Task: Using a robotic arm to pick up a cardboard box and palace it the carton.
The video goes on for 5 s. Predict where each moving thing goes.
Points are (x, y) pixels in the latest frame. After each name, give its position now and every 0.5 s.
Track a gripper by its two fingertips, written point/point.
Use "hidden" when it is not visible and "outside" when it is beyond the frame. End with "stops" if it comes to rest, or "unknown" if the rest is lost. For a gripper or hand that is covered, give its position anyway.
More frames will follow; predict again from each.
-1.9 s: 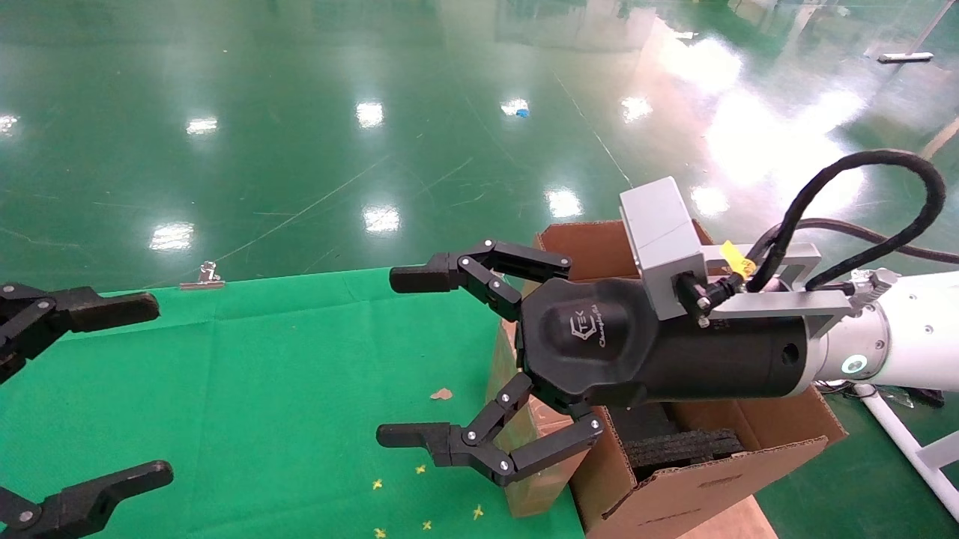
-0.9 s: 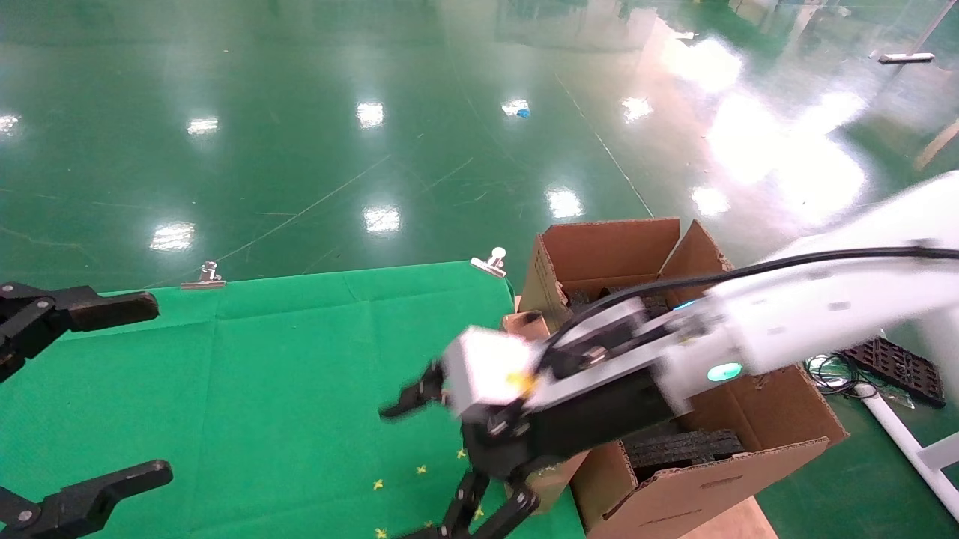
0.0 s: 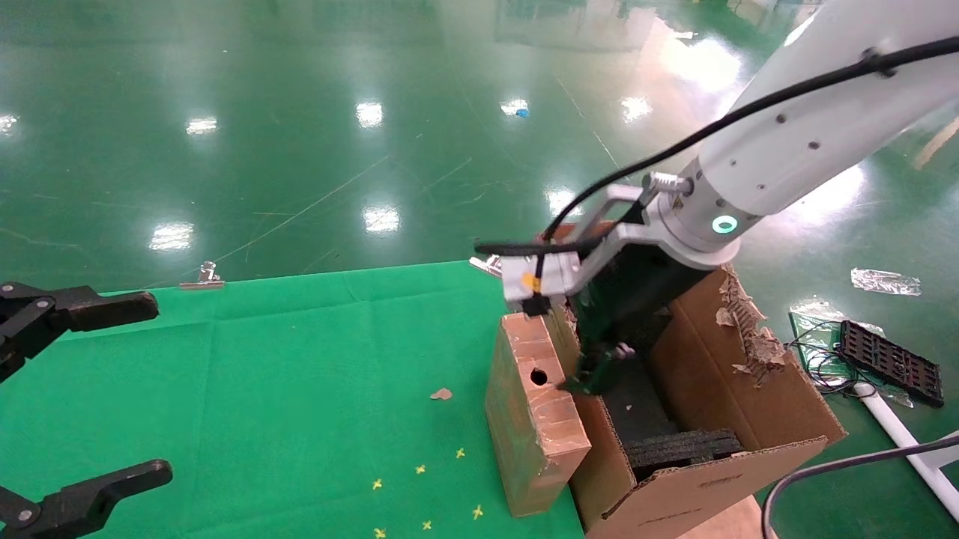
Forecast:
small brown cardboard box: (535, 415) (535, 415) (535, 415) (535, 415) (533, 406) (525, 363) (517, 321) (577, 241) (696, 208) (730, 298) (729, 339)
robot's left gripper: outside/(34, 379) outside/(34, 379) outside/(34, 379) outside/(34, 379) outside/(34, 379) outside/(39, 382) (66, 509)/(60, 396) (82, 467)/(79, 424) (84, 449)/(83, 439) (84, 453)/(82, 436) (78, 481)/(74, 414)
robot's right gripper: (544, 406)/(530, 337) (561, 423)/(545, 353) (548, 415)/(556, 351) (525, 415)/(564, 376) (523, 429)/(565, 395) (533, 436)/(569, 406) (538, 413)/(559, 395) (580, 232)/(590, 226) (707, 235)/(718, 231) (738, 306)/(749, 303) (742, 348)/(754, 347)

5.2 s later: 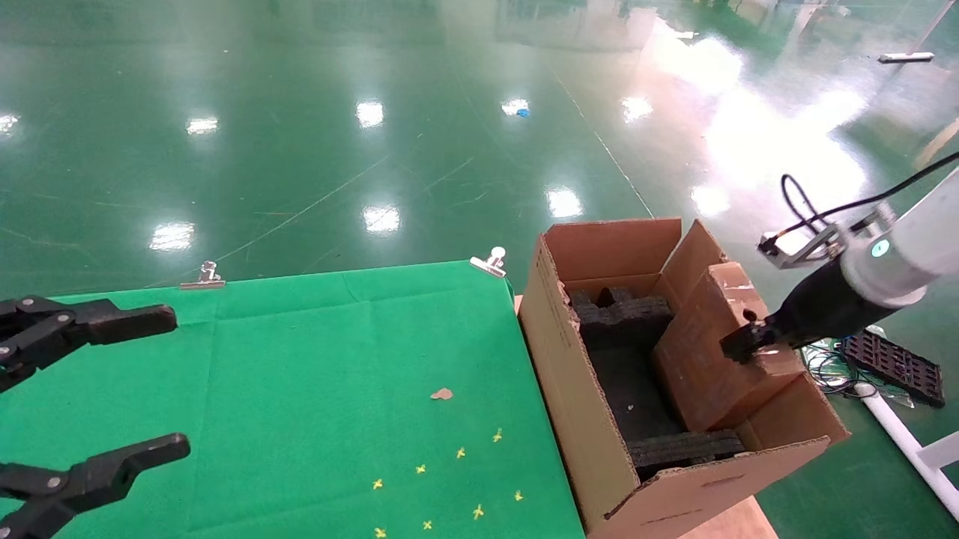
small brown cardboard box: (727, 350) (711, 352) (700, 355) (694, 354) (687, 358) (674, 377) (667, 388) stops
robot's left gripper: (72, 498)/(66, 402) (49, 536)/(43, 384) outside/(34, 379) stops
robot's right gripper: (738, 354)/(749, 352) (716, 360)/(724, 358) (703, 373)/(709, 372) (700, 369)/(708, 368) (696, 349)/(715, 347) (676, 279)/(712, 272) (647, 203)/(689, 192) (539, 244)/(572, 225) (457, 288)/(482, 252) (410, 342)/(427, 273) (399, 433)/(405, 313)

